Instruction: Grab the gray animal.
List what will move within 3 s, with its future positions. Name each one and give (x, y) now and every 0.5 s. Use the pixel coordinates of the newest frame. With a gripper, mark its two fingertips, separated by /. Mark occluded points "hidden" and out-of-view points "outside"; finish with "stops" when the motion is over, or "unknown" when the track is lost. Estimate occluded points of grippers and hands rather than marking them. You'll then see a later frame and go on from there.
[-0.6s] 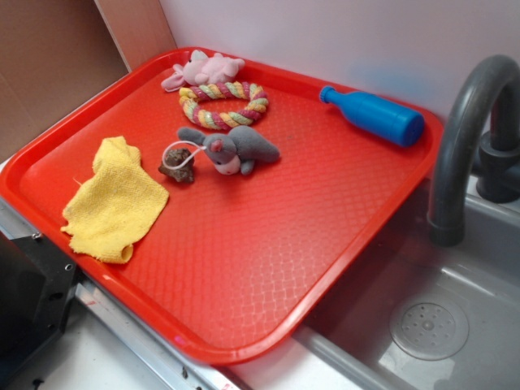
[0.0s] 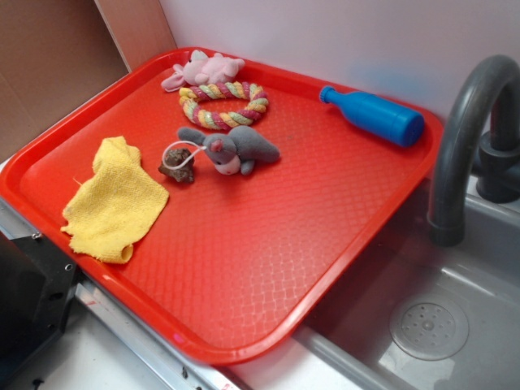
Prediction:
robot's right gripper: outside outside/(62, 5) (126, 34)/(163, 50) (190, 101)/(223, 126) (213, 130)/(240, 157) (211, 139)/(232, 168) (213, 157)/(224, 178)

